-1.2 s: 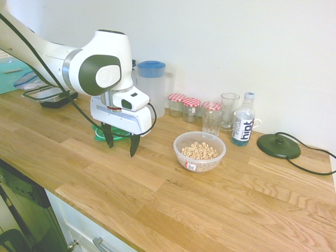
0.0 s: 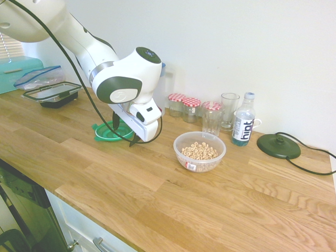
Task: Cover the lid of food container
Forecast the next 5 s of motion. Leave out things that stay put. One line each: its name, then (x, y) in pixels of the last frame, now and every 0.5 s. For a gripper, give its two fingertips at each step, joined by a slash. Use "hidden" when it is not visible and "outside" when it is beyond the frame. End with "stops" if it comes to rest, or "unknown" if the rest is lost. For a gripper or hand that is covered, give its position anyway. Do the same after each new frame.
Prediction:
green plastic lid: (113, 131) (113, 131) (111, 129) (109, 129) (109, 129) (112, 122) (120, 108) (128, 93) (154, 86) (195, 89) (216, 103)
gripper: (132, 144)/(118, 130) (128, 145)/(116, 130) (121, 139)/(112, 123) (121, 139)/(112, 122) (121, 139)/(115, 127) (119, 139)/(117, 133) (117, 133)/(116, 132) (127, 108)/(126, 108) (165, 69)/(164, 69) (204, 68)/(203, 68) (214, 82)/(214, 83)

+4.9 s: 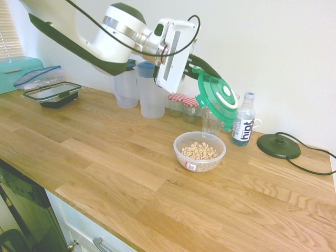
green plastic lid: (217, 98) (214, 118) (211, 129) (206, 129) (202, 134) (201, 132) (200, 132) (197, 134) (194, 136) (192, 140) (191, 143)
gripper: (217, 75)/(216, 76) (211, 98)/(211, 99) (206, 109)/(206, 110) (201, 107)/(201, 108) (198, 114)/(197, 115) (196, 113)/(196, 114) (194, 112)/(194, 113) (191, 116)/(191, 117) (187, 116)/(186, 119) (173, 118)/(168, 129) (169, 108)/(155, 119)

